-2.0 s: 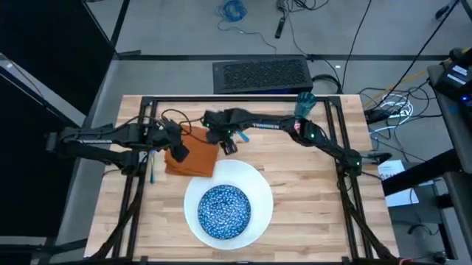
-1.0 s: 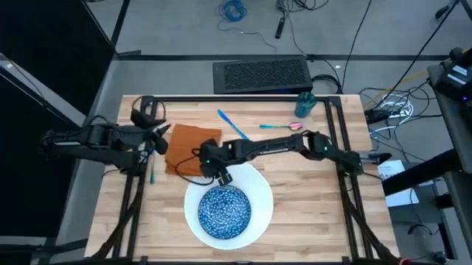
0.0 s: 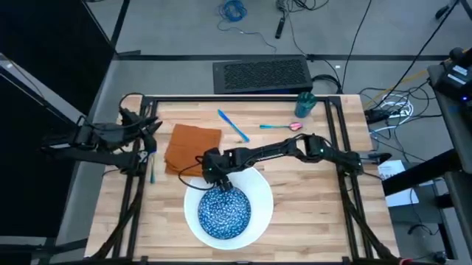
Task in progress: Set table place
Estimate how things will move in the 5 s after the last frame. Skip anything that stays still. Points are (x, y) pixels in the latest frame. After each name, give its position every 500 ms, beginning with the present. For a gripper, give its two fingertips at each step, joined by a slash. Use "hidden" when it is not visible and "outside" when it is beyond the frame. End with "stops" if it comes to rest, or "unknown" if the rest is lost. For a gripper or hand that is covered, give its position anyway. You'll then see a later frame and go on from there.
left gripper: (159, 117)/(163, 121) (159, 117)/(163, 122) (160, 120)/(165, 124) (165, 133)/(169, 139) (170, 158)/(176, 165) (178, 164)/(187, 174) (180, 166)/(190, 177) (179, 165)/(188, 175) (177, 164)/(186, 172) (177, 165)/(183, 170) (177, 166)/(182, 170)
right gripper: (209, 172)/(211, 176) (206, 167)/(207, 170) (204, 159)/(205, 162) (207, 142)/(209, 145) (208, 139)/(210, 142) (210, 136)/(212, 139) stops

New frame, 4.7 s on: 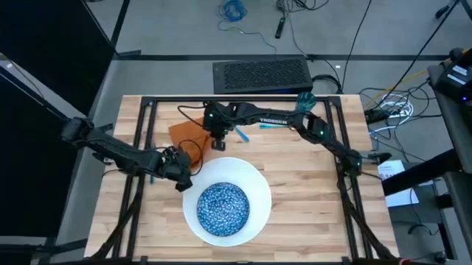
orange cloth napkin: (191, 142) (191, 142) (191, 142) (191, 137) (190, 132) (190, 130) (190, 126) (190, 122) (191, 121) stops
left gripper: (177, 165)/(182, 169) (178, 166)/(182, 170) (177, 165)/(180, 168) (172, 156)/(174, 158) (169, 147)/(171, 150) (169, 143)/(171, 145) (169, 138)/(172, 140) (171, 134)/(173, 136) (171, 132)/(174, 136) (172, 128)/(179, 136) (179, 126)/(186, 133)
right gripper: (212, 134)/(213, 137) (212, 134)/(213, 137) (212, 134)/(213, 137) (212, 126)/(213, 129) (211, 118)/(213, 121) (211, 113)/(213, 116) (210, 107)/(211, 110) (207, 102)/(209, 105) (206, 98)/(209, 105) (210, 87)/(219, 98) (228, 77)/(237, 87)

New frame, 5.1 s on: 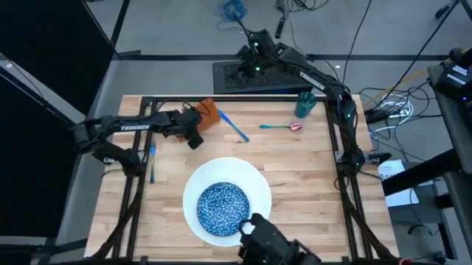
orange cloth napkin: (194, 119) (194, 119) (193, 129) (193, 139) (192, 141) (190, 141) (180, 144) (181, 147) (181, 147) (182, 149) (185, 156)
left gripper: (181, 127)/(188, 132) (184, 123)/(187, 127) (182, 132)/(185, 135) (180, 141)/(183, 144) (184, 139)/(188, 142) (186, 136)/(190, 138) (178, 135)/(182, 137) (183, 132)/(187, 134) (181, 135)/(184, 137) (181, 141)/(184, 143) (184, 151)/(188, 153)
right gripper: (229, 76)/(239, 86) (233, 77)/(242, 87) (234, 79)/(244, 89) (236, 82)/(245, 90) (236, 84)/(246, 91) (236, 85)/(247, 92) (236, 84)/(247, 91) (236, 84)/(247, 92) (236, 87)/(247, 94) (236, 90)/(247, 97) (235, 91)/(246, 99)

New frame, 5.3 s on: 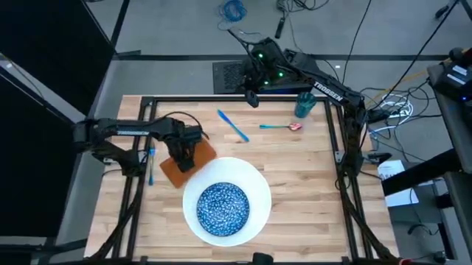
orange cloth napkin: (188, 163) (188, 163) (184, 160) (181, 157) (179, 157) (178, 158) (178, 167) (174, 189) (167, 202) stops
left gripper: (186, 158)/(190, 160) (188, 152)/(192, 155) (186, 149)/(189, 152) (183, 146)/(187, 148) (180, 151)/(184, 154) (176, 162)/(180, 164) (176, 172)/(179, 174) (173, 192)/(177, 194) (166, 200)/(170, 202) (171, 184)/(174, 186) (176, 183)/(180, 185)
right gripper: (235, 91)/(246, 99) (235, 92)/(246, 99) (235, 94)/(246, 101) (235, 95)/(246, 102) (235, 96)/(246, 103) (235, 96)/(246, 103) (233, 102)/(245, 108) (233, 101)/(245, 108) (232, 100)/(244, 107) stops

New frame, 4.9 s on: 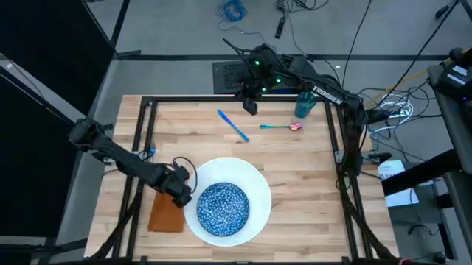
iridescent fork: (152, 164) (152, 164) (152, 164) (152, 164) (152, 164) (152, 164) (152, 164) (158, 161) (174, 157) (190, 152) (190, 152)
left gripper: (176, 185)/(179, 187) (176, 177)/(181, 176) (167, 153)/(176, 145) (162, 142)/(172, 134) (161, 144)/(175, 139) (154, 147)/(168, 145) (151, 147)/(161, 147) (159, 145)/(164, 145) (176, 143)/(181, 143) (193, 141)/(198, 141) (190, 143)/(199, 142)
right gripper: (233, 97)/(245, 105) (232, 97)/(243, 105) (244, 96)/(255, 104) (255, 98)/(267, 105) (256, 107)/(270, 110) (255, 110)/(268, 113) (254, 112)/(268, 114) stops

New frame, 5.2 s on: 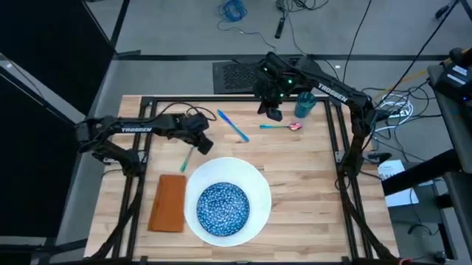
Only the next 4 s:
iridescent fork: (190, 152) (190, 152) (190, 152) (190, 152) (190, 152) (190, 152) (190, 152) (183, 153) (176, 167)
left gripper: (189, 144)/(199, 143) (185, 149)/(198, 150) (184, 147)/(197, 149) (185, 148)/(197, 150) (186, 149)/(196, 150) (188, 149)/(195, 150) (190, 149)/(193, 150) (186, 148)/(189, 150) (178, 161)/(181, 163)
right gripper: (257, 113)/(271, 116) (260, 112)/(272, 115) (260, 112)/(273, 115) (260, 112)/(273, 115) (260, 112)/(273, 115) (260, 112)/(272, 115) (259, 112)/(272, 115) (261, 109)/(273, 112) (263, 105)/(275, 109)

